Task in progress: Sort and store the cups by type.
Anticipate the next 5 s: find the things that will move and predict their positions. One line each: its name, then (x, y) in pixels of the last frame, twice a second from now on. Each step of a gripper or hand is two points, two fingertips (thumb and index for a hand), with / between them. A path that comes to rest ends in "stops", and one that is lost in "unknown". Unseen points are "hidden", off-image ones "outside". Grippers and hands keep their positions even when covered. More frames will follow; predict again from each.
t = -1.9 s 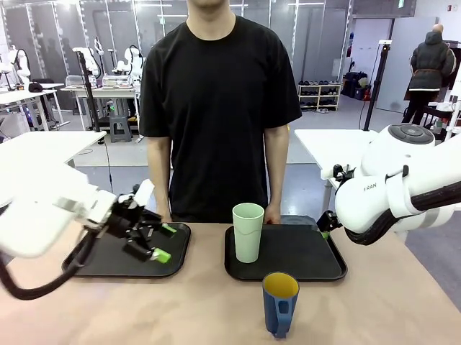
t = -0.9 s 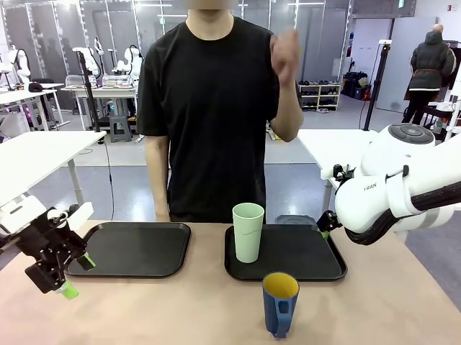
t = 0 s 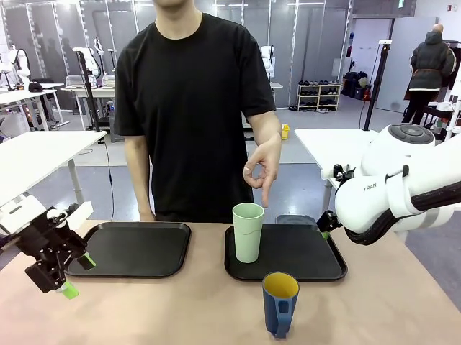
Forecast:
hand on the left: (156, 236)/(152, 248) (156, 236)/(152, 248) (164, 238)/(159, 249) (167, 238)/(162, 249) (168, 238)/(163, 249) stops
hand on the right: (256, 185)/(265, 207) (254, 193)/(261, 215) (254, 196)/(260, 218) (252, 197)/(259, 218) (252, 197)/(259, 218) (253, 197)/(259, 218) (253, 197)/(259, 218) (255, 198)/(261, 219) stops
robot's right gripper: (354, 228)/(324, 234) (354, 228)/(324, 234) (349, 216)/(326, 231) (334, 207)/(330, 230) (335, 213)/(338, 238) (333, 219)/(338, 244) (333, 254)/(344, 282) (323, 265)/(333, 294) (315, 268)/(328, 299) (312, 271)/(324, 299) (308, 272)/(320, 299)

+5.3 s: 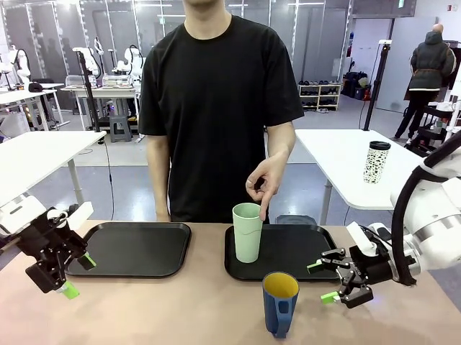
blue mug with yellow interior: (280, 304) (280, 304) (280, 304) (279, 304) (279, 305) (278, 305) (278, 305) (278, 305) (277, 304) (275, 302) (269, 289)
hand on the right: (256, 199)/(262, 220) (256, 199)/(262, 220) (256, 199)/(262, 220) (257, 200)/(263, 220) (257, 200)/(263, 221) (258, 201)/(264, 221) (258, 201)/(264, 221) (260, 199)/(265, 219) (270, 194)/(271, 204) (276, 197)/(275, 202) (270, 222)/(274, 231)
robot's right gripper: (308, 272)/(320, 299) (300, 276)/(315, 304) (293, 278)/(308, 307) (285, 283)/(302, 312) (277, 290)/(295, 320) (271, 293)/(289, 322) (264, 289)/(282, 317) (259, 293)/(278, 320) (257, 297)/(273, 319) (257, 297)/(272, 318) (251, 278)/(262, 300)

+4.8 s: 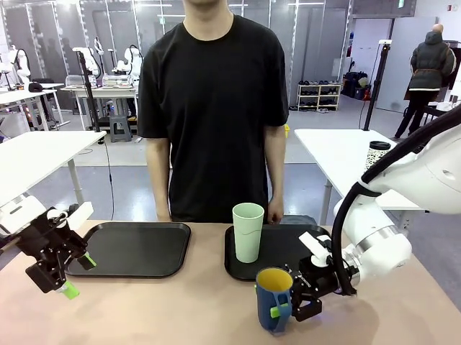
blue mug with yellow interior: (274, 299) (261, 274) (259, 274) (256, 275) (212, 272) (177, 268) (157, 255) (141, 246) (143, 249) (152, 241) (152, 244)
robot's right gripper: (254, 290)/(268, 311) (244, 266)/(251, 287) (243, 265)/(249, 286) (238, 265)/(244, 287) (200, 263)/(200, 284) (171, 259)/(164, 279) (151, 245)/(140, 261) (140, 237)/(126, 252) (143, 241)/(128, 255) (154, 231)/(140, 242) (153, 236)/(138, 247)

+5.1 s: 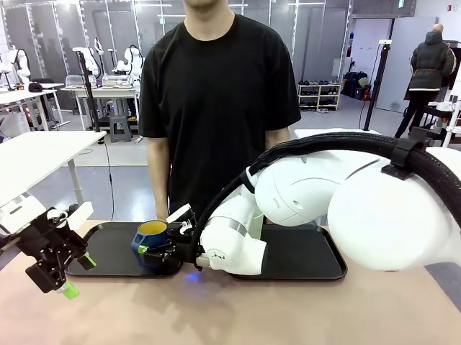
robot's right gripper: (153, 237)/(138, 248) (152, 239)/(137, 250) (156, 240)/(137, 254) (157, 240)/(138, 255) (159, 240)/(139, 254) (164, 236)/(145, 248) (162, 240)/(142, 252) (166, 237)/(148, 250) (172, 242)/(153, 256) (182, 244)/(164, 258) (185, 252)/(166, 270)

